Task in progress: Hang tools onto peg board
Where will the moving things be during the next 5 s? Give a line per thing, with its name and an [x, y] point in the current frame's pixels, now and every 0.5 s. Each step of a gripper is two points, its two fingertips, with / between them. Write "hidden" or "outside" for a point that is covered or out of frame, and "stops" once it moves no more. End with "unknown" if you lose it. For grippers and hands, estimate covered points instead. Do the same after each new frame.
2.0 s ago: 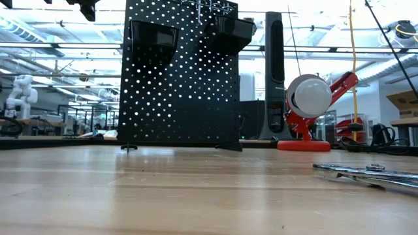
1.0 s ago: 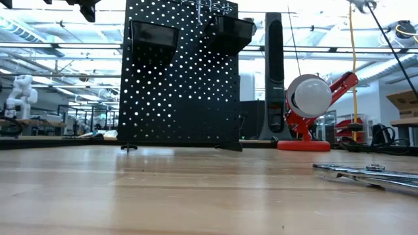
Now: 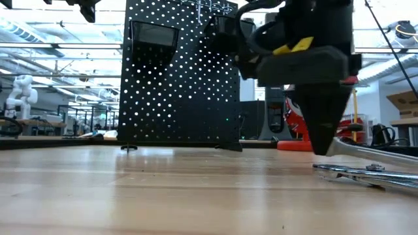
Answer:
silver wrench: [372, 154] [368, 173] stops
right gripper: [319, 155]/[327, 152] [306, 159]/[312, 155] [269, 83]/[277, 78] outside outside outside outside outside outside outside outside

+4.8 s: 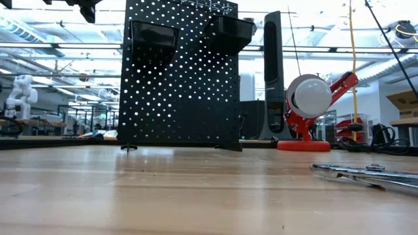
silver wrench: hidden [367, 118] [366, 149] [365, 169] stops
right gripper: outside [310, 106]/[317, 103] [304, 136]/[310, 132] [289, 146]/[295, 141] outside outside outside [219, 18]/[223, 20] [215, 20]/[219, 23] [213, 21]/[217, 24] [210, 19]/[215, 22]

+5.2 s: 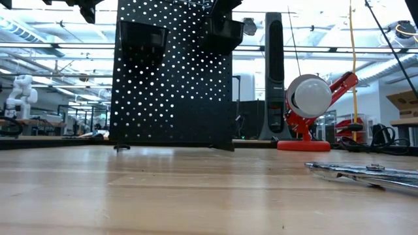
black pegboard with bins: [172, 73] [169, 73] [168, 73] [168, 73] [167, 73] [164, 73] stops
right gripper: [208, 18]/[213, 22] [205, 17]/[210, 20] outside [201, 10]/[206, 12] [199, 16]/[204, 18] [196, 23]/[201, 26] [195, 18]/[200, 20] [195, 14]/[200, 16] [200, 13]/[205, 15] [206, 12]/[210, 14] [202, 15]/[207, 17]

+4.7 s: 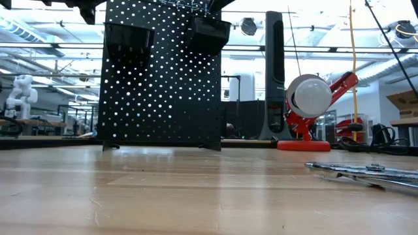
black pegboard with bins: [161, 73] [161, 73] [160, 73] [158, 73] [157, 73] [157, 73] [157, 73] [154, 73] stops
right gripper: [208, 11]/[212, 13] [199, 17]/[204, 20] [191, 22]/[197, 25] [191, 24]/[196, 27] [190, 25]/[196, 28] [193, 22]/[198, 24] [195, 18]/[200, 21] [187, 22]/[193, 25] [184, 21]/[189, 24] [186, 13]/[191, 15] [183, 13]/[188, 15]

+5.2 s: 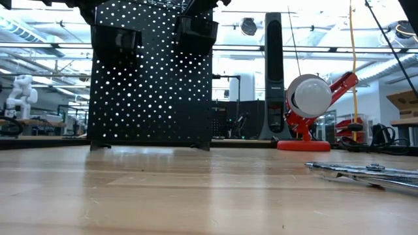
left gripper: [89, 24]/[94, 24] [89, 24]/[94, 24] [89, 24]/[94, 24] [89, 24]/[94, 24] [89, 16]/[95, 16] [93, 14]/[104, 13] outside outside outside outside [86, 9]/[88, 6]
right gripper: [180, 15]/[186, 18] [176, 23]/[182, 26] [173, 23]/[179, 27] outside outside outside outside outside outside outside outside

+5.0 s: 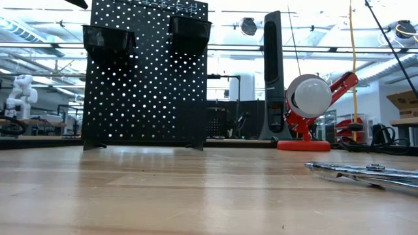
left gripper: [86, 9]/[88, 6] [88, 9]/[91, 6] [99, 11]/[102, 8] [104, 14]/[108, 10] [103, 12]/[106, 8] [100, 7]/[103, 3] [100, 6]/[103, 3] [99, 5]/[102, 2] outside [92, 26]/[96, 22] [103, 35]/[108, 32]
right gripper: outside [216, 10]/[219, 12] [209, 18]/[213, 21] [210, 17]/[214, 21] [214, 14]/[217, 16] outside [193, 17]/[199, 20] [185, 18]/[191, 20] [187, 10]/[192, 13] outside outside

